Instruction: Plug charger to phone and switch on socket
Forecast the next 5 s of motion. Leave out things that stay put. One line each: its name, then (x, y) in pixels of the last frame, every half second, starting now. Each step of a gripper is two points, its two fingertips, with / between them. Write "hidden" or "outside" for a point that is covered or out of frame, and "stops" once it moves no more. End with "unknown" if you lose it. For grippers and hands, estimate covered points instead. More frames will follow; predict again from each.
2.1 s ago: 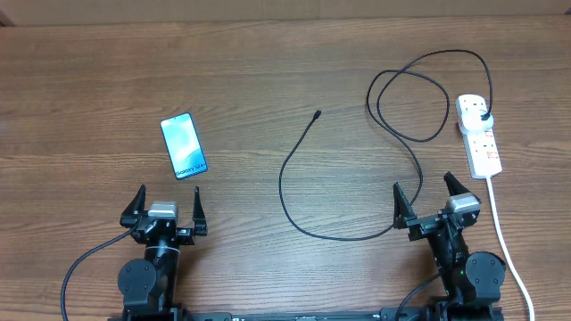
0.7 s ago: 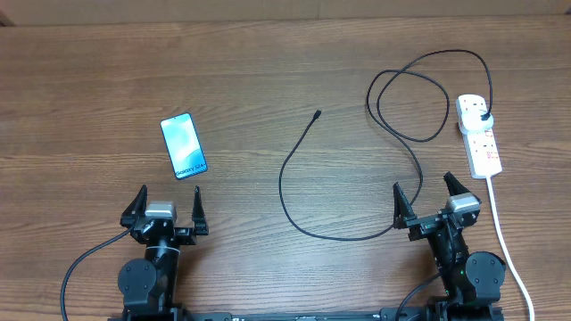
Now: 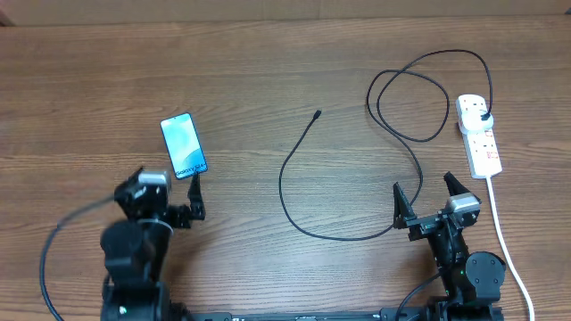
robot's left gripper: (146, 170)/(196, 172) (150, 141)/(200, 146) (149, 139)/(199, 143) (156, 132)/(203, 131) (167, 134)/(208, 124) (165, 154)/(204, 145) (165, 148)/(204, 139) (166, 147)/(204, 138) (169, 153)/(207, 145) (169, 156)/(207, 147) (169, 160)/(207, 152)

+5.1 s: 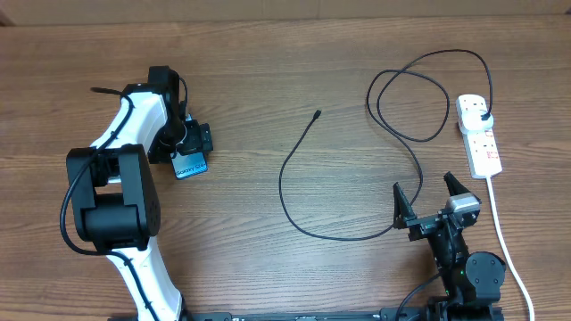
blue-screen Galaxy smartphone: (184, 145) (199, 144) (211, 144) (214, 145) (213, 145) (213, 126) (231, 120) (242, 123) (239, 132) (248, 133) (252, 133)
robot's left gripper: (170, 161)/(207, 152) (187, 160)/(222, 154) (199, 158)/(235, 152) (195, 148)/(231, 142) (198, 147)/(227, 141) (197, 129)/(226, 123) (224, 114)/(252, 102) (231, 125)/(258, 111) (230, 141)/(257, 121) (241, 146)/(265, 122) (245, 146)/(268, 120)

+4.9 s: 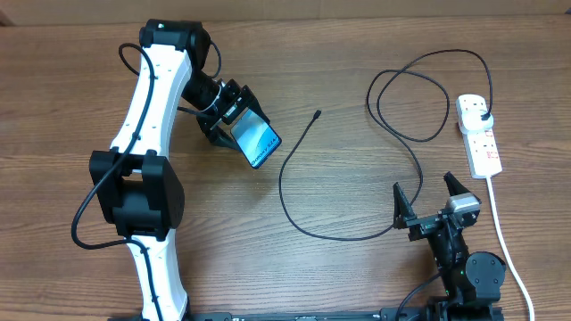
blue-screen Galaxy smartphone: (250, 134) (259, 130) (266, 125) (268, 123) (269, 123) (268, 123) (267, 125) (266, 127) (261, 129) (252, 133) (249, 138)
robot's left gripper: (243, 146)/(266, 122) (254, 142)/(274, 114) (263, 139)/(279, 107) (264, 138)/(280, 106) (264, 139)/(279, 106) (265, 139)/(280, 107) (263, 142)/(279, 110) (260, 143)/(277, 112) (260, 143)/(277, 112) (245, 147)/(264, 119) (235, 150)/(256, 125)
robot's right gripper: (398, 184)/(446, 174) (398, 184)/(446, 174) (398, 184)/(446, 174) (398, 184)/(446, 174) (398, 184)/(446, 174) (398, 184)/(446, 174) (389, 189)/(431, 176) (389, 188)/(429, 176) (385, 187)/(424, 179) (374, 180)/(406, 186) (356, 157)/(377, 168)

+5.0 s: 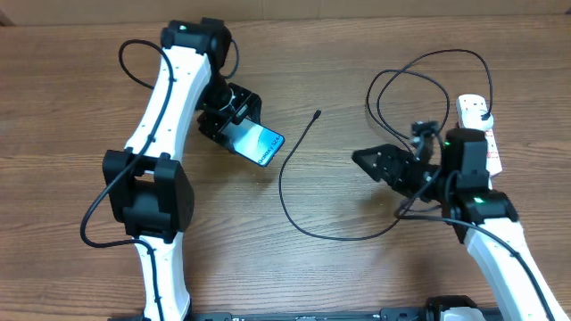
blue-screen Galaxy smartphone: (249, 138) (271, 146) (286, 154) (293, 156) (297, 157) (299, 155) (318, 137) (344, 109) (335, 107) (328, 109) (329, 102)
robot's left gripper: (236, 150)/(257, 126) (257, 158)/(276, 133) (278, 166)/(297, 141) (286, 168)/(305, 143) (289, 167)/(308, 142) (289, 172)/(314, 137) (300, 136)/(332, 103) (312, 113)/(334, 79) (322, 113)/(337, 92) (322, 107)/(330, 94) (327, 99)/(331, 93)
robot's right gripper: (353, 156)/(373, 166) (318, 151)/(332, 163) (307, 152)/(318, 164) (308, 154)/(313, 160) (309, 153)/(311, 155) (310, 152)/(310, 152) (343, 128)/(343, 128) (357, 111)/(357, 111) (344, 108)/(344, 108) (337, 110)/(337, 110) (338, 107)/(338, 107)

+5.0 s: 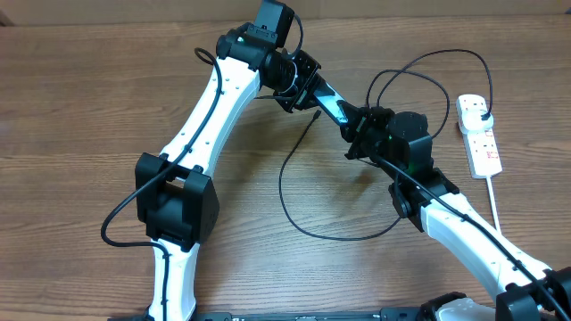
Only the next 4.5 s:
blue-screen Galaxy smartphone: (329, 102) (329, 100) (330, 97) (326, 96) (288, 91) (242, 83) (224, 80) stops
robot's left gripper: (327, 99)/(331, 93) (329, 97)/(333, 91) (332, 90)/(332, 90) (329, 88)/(329, 87) (263, 90)/(263, 90) (230, 71)/(230, 71) stops
robot's right gripper: (338, 107)/(338, 107) (339, 105)/(339, 106) (340, 97)/(336, 105) (336, 99)/(330, 114) (341, 132)/(352, 150) (339, 144)/(356, 153) (329, 99)/(347, 109) (311, 105)/(325, 117) (304, 115)/(314, 123) (304, 116)/(314, 124)

